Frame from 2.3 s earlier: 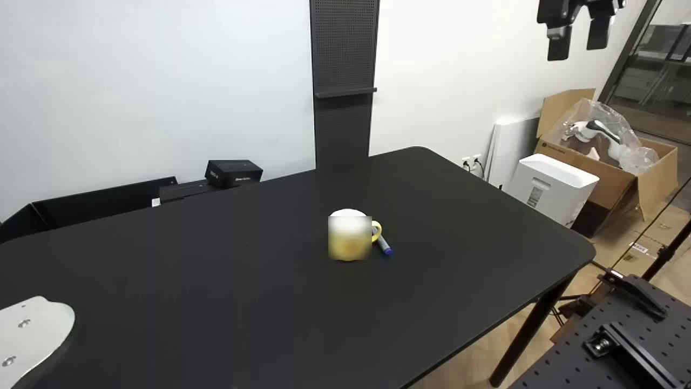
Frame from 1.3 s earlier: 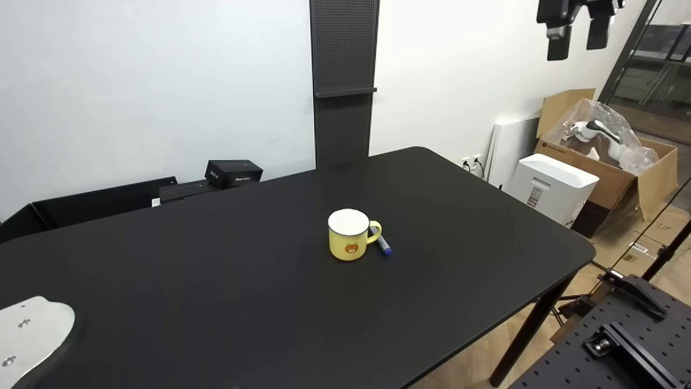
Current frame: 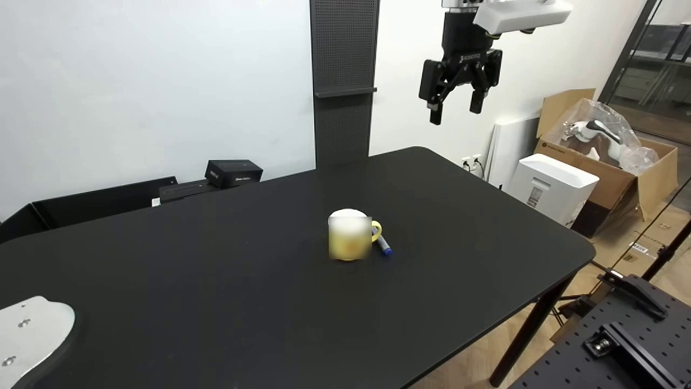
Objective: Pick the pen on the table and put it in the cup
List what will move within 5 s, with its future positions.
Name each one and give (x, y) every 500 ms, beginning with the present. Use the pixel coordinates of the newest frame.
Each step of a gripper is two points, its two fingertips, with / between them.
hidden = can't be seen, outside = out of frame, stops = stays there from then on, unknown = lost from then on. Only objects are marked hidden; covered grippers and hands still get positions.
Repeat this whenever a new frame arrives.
gripper: (473, 111)/(437, 122) (454, 120)/(420, 130) (448, 175)/(416, 185) (447, 183)/(415, 194) (433, 187)/(401, 196) (422, 205)/(389, 213) (411, 212)/(379, 217) (405, 215)/(373, 220) (403, 221)/(372, 227) (393, 227)/(376, 231) (386, 229)/(379, 230)

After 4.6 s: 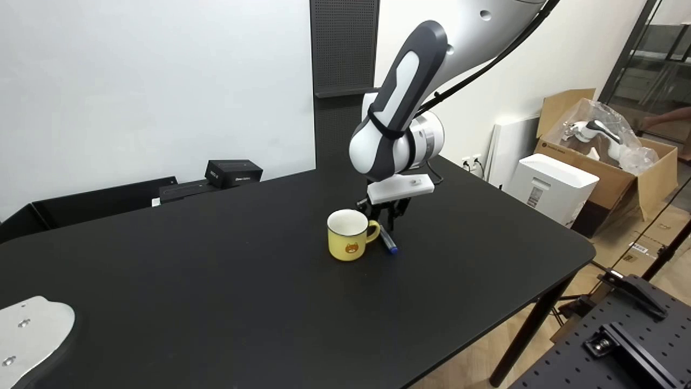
marker pen with blue cap: (384, 234) (384, 233) (384, 207) (392, 187) (409, 197) (417, 198) (416, 197) (414, 196) (399, 195) (382, 195) (370, 196)
gripper: (391, 228)/(377, 231) (386, 228)/(379, 230) (386, 202)/(378, 203) (391, 183)/(383, 184) (411, 201)/(401, 204) (413, 205)/(403, 208) (410, 205)/(399, 208) (412, 208)/(402, 211) (399, 209)/(389, 212) (381, 205)/(372, 207) (372, 207)/(364, 209)

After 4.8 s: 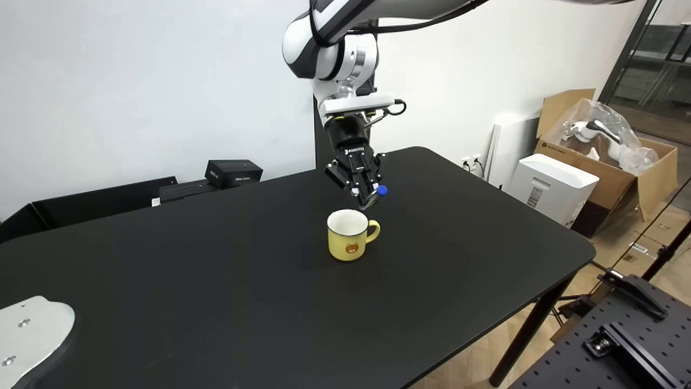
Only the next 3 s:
marker pen with blue cap: (373, 196) (367, 198) (362, 200) (359, 201) (358, 200) (354, 213) (349, 230)
gripper: (374, 205)/(365, 207) (369, 210)/(361, 212) (364, 209)/(356, 211) (360, 209)/(352, 211) (361, 208)/(353, 210) (361, 207)/(353, 209) (370, 203)/(345, 209)

